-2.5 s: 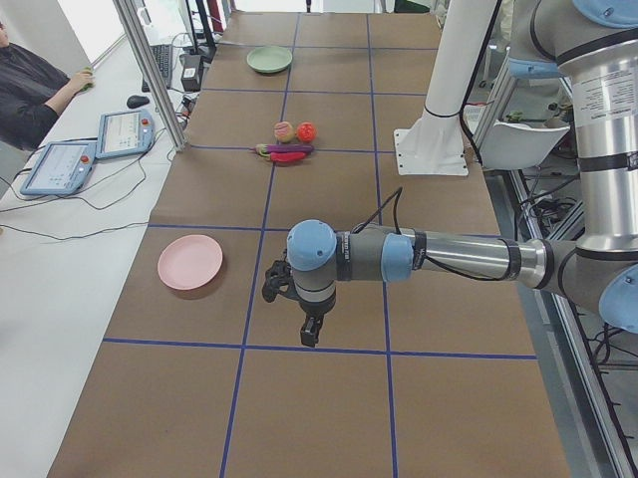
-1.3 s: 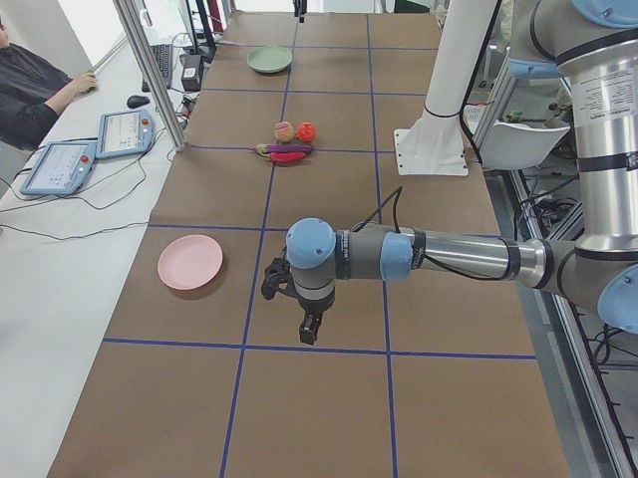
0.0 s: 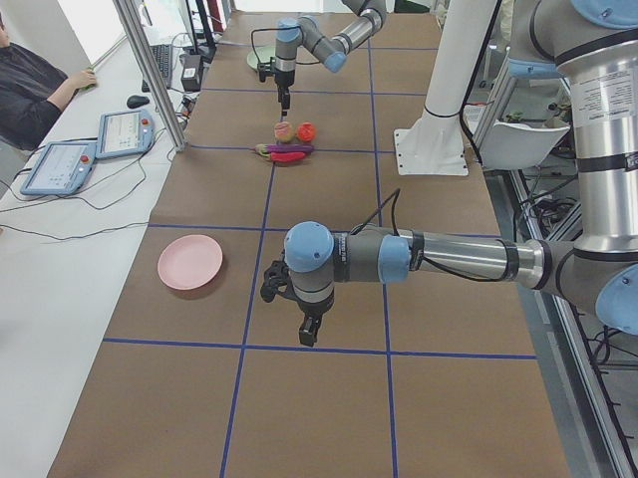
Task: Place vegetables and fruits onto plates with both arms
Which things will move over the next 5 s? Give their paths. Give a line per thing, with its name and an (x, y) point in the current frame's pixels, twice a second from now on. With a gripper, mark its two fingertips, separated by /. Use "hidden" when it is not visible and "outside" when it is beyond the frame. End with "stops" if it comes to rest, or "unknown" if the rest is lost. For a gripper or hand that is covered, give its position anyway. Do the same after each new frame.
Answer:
pale peach: (284, 131) (284, 131) (284, 131) (284, 131) (284, 131) (284, 131) (278, 118) (268, 97) (264, 74) (271, 47) (276, 51)
robot's right gripper: (284, 116)/(281, 104) (284, 128)/(281, 114) (286, 132)/(282, 118) (284, 134)/(280, 120) (285, 136)/(281, 122) (287, 140)/(283, 125) (286, 140)/(283, 126) (272, 118)/(267, 106) (269, 78)/(262, 70) (276, 54)/(268, 48) (274, 51)/(267, 43)

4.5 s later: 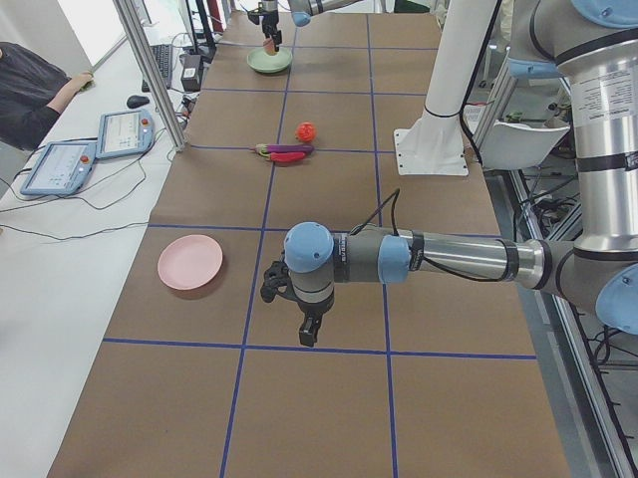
pale peach: (271, 47) (276, 51) (281, 55) (272, 57) stops
round red fruit: (306, 131) (306, 131) (306, 131) (306, 131) (306, 131) (303, 129) (298, 126) (278, 92) (260, 54) (261, 48) (263, 48)
robot's right gripper: (276, 54)/(268, 48) (274, 51)/(267, 43) (273, 76)/(270, 67) (293, 119)/(291, 106) (306, 134)/(303, 120) (308, 140)/(306, 125) (301, 134)/(298, 122) (275, 98)/(271, 88) (264, 61)/(257, 54) (262, 49)/(256, 43) (260, 46)/(257, 39)

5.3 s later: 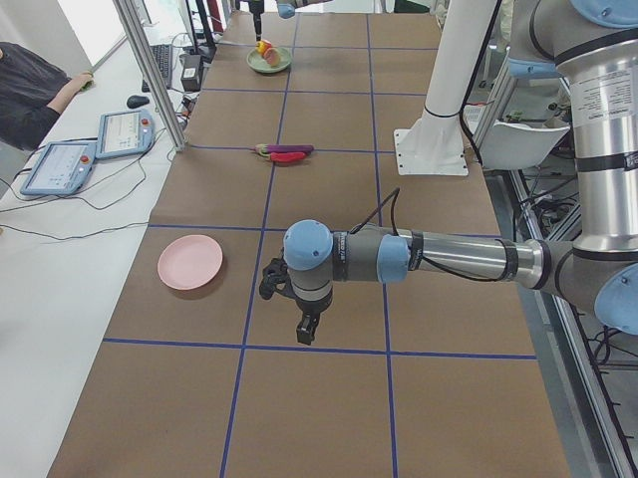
red chili pepper: (286, 156) (286, 156) (286, 156) (286, 156) hidden hidden hidden (286, 158) (287, 161) (274, 156) (241, 181)
robot's left gripper: (310, 337)/(322, 303) (309, 336)/(322, 302) (281, 317)/(299, 286) (253, 275)/(269, 245) (266, 212)/(275, 187) (281, 176)/(283, 157) (285, 169)/(286, 153) (283, 169)/(284, 153) (284, 167)/(284, 161) (278, 162)/(278, 156) (231, 177)/(233, 171)
robot's right gripper: (258, 43)/(257, 35) (269, 32)/(268, 23) (296, 16)/(296, 8) (309, 8)/(309, 1) stops

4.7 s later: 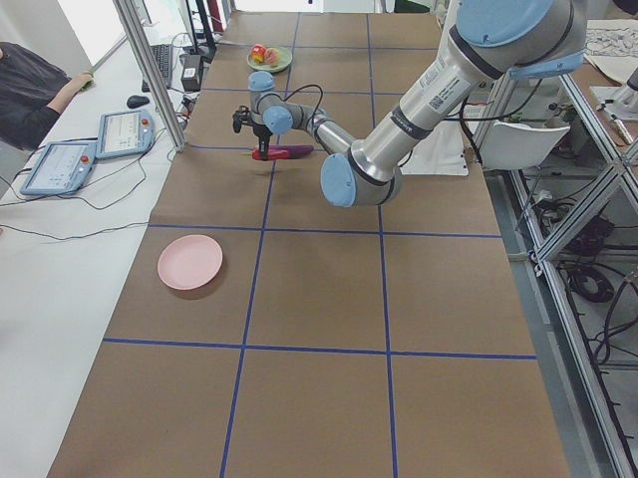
red chili pepper: (269, 154) (227, 195) (195, 232) (183, 263) stops
purple eggplant: (284, 149) (284, 149) (284, 149) (284, 149) (284, 149) (284, 149) (284, 149) (281, 147) (279, 145) (266, 154) (233, 187)
robot's left gripper: (266, 161)/(267, 156) (213, 193)/(216, 187) (179, 241)/(186, 234) (176, 233)/(191, 216) (228, 180)/(234, 162) (274, 158)/(274, 142) (287, 156)/(286, 142) (291, 157)/(291, 145) (290, 155)/(291, 148) (275, 148)/(276, 142) (224, 172)/(228, 165)

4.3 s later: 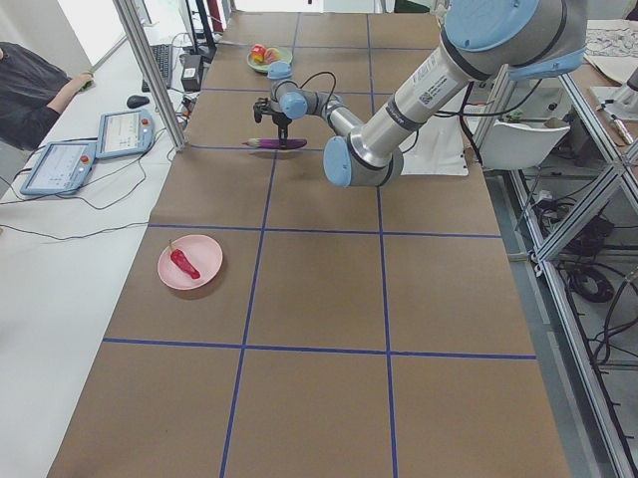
purple eggplant: (277, 143) (244, 176) (211, 208) (190, 235) (196, 250) (187, 254) stops
robot's left gripper: (284, 150)/(284, 144) (243, 158)/(246, 151) (191, 207)/(197, 200) (188, 244)/(196, 238) (190, 252)/(203, 243) (180, 244)/(200, 227) (186, 243)/(204, 221) (199, 284)/(216, 256) (225, 343)/(243, 310) (247, 354)/(260, 318) (258, 337)/(269, 302)

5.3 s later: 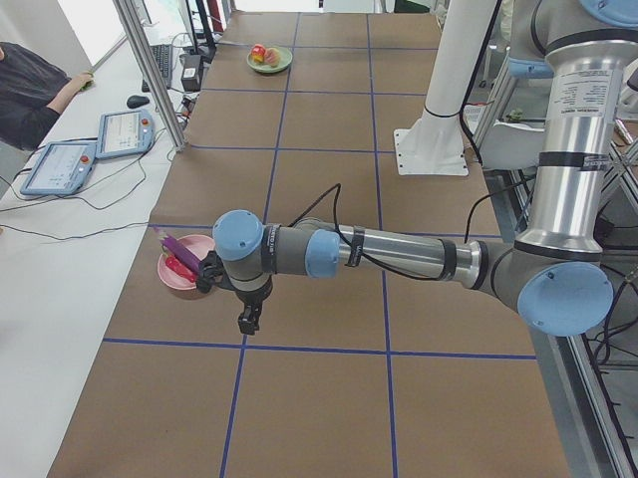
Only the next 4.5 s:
robot's left gripper: (255, 328)/(266, 293) (253, 322)/(266, 288) (251, 323)/(264, 289) (246, 321)/(260, 287) (246, 342)/(260, 308) (255, 354)/(268, 319) (259, 356)/(272, 321) (265, 359)/(276, 323) stops

